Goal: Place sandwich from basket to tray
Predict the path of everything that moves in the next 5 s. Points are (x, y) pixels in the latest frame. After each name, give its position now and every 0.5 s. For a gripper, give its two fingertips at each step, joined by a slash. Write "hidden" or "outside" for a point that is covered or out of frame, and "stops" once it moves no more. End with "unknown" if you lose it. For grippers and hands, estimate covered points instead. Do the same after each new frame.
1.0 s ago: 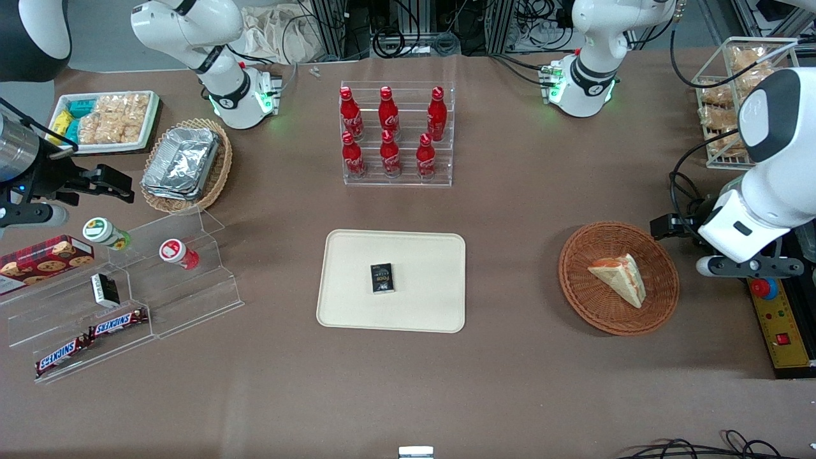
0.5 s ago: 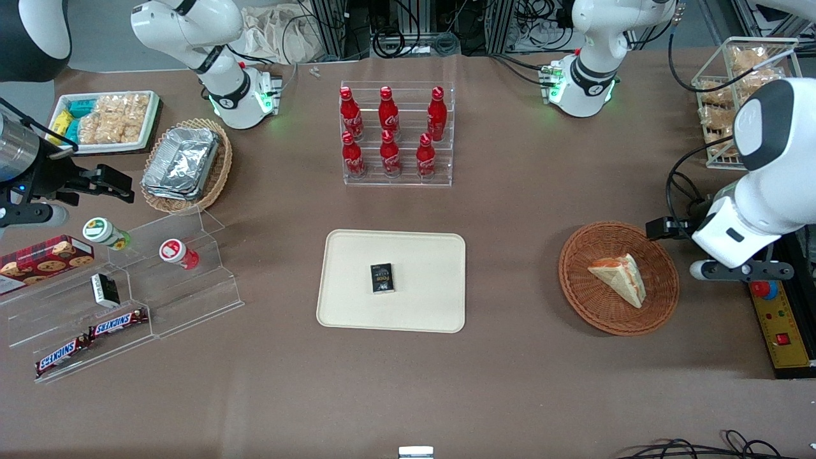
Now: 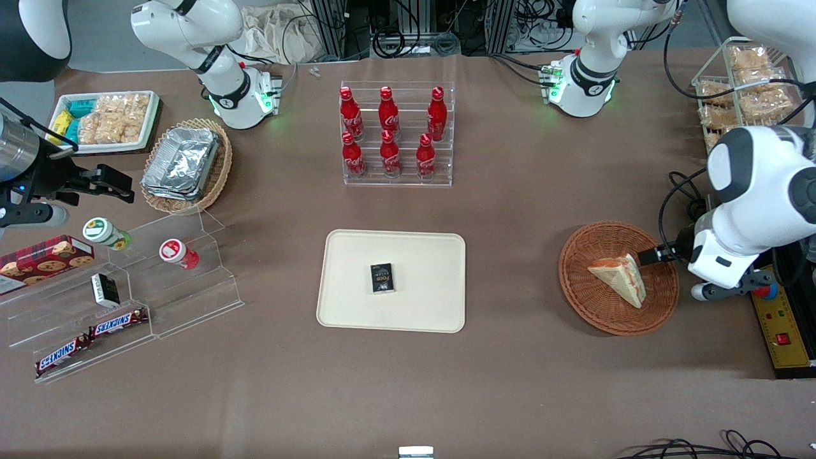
triangular sandwich: (620, 278) (620, 278) (620, 278) (620, 278) (620, 278) (624, 274) hidden hidden hidden hidden (442, 291)
gripper: (645, 266)/(683, 256) (629, 279)/(656, 256) (625, 286)/(646, 260) (624, 283)/(643, 256) (615, 283)/(631, 258) (624, 278)/(631, 268) (624, 253)/(631, 247) (534, 238)/(543, 236) (452, 262)/(460, 261) (439, 277)/(446, 276) (440, 294)/(473, 289)

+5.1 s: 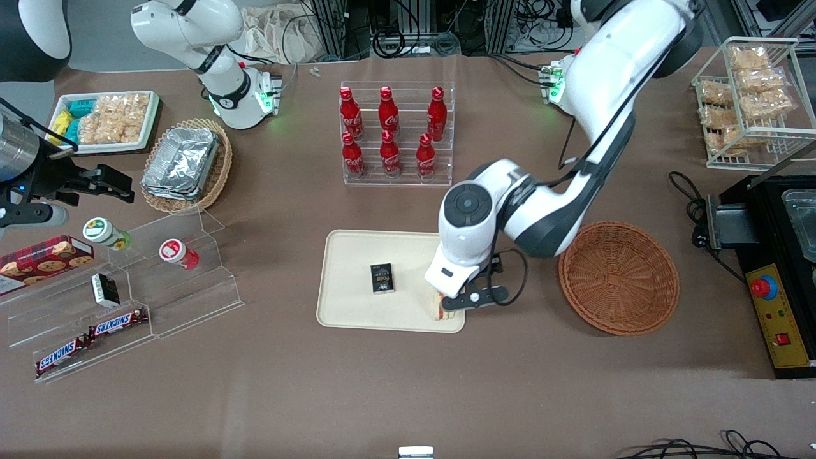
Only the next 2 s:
gripper: (449, 289)/(487, 282) (584, 266)/(629, 258) (648, 214)/(695, 207) (662, 219)/(709, 212) (658, 221)/(705, 215)

